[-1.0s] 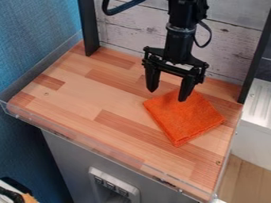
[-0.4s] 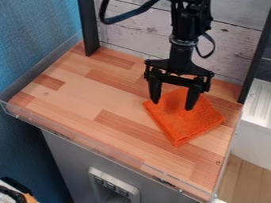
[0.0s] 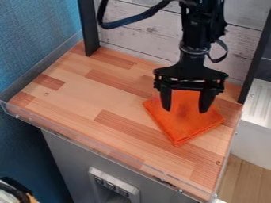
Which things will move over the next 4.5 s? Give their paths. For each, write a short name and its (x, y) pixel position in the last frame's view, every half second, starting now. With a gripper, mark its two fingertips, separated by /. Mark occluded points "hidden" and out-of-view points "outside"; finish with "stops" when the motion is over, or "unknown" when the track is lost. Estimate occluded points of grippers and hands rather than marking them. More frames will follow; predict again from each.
orange folded cloth: (183, 115) (183, 115) (183, 115) (183, 115) (183, 115) (183, 115) (182, 113) (181, 108) (171, 104) (158, 105)
black robot gripper: (168, 111)/(202, 112) (185, 115)/(199, 115) (188, 121)/(193, 120) (186, 125)/(191, 124) (183, 129)/(188, 128) (178, 128)/(183, 128) (175, 124)/(181, 124) (167, 115)/(172, 116) (152, 106)/(160, 108) (136, 98)/(152, 103)

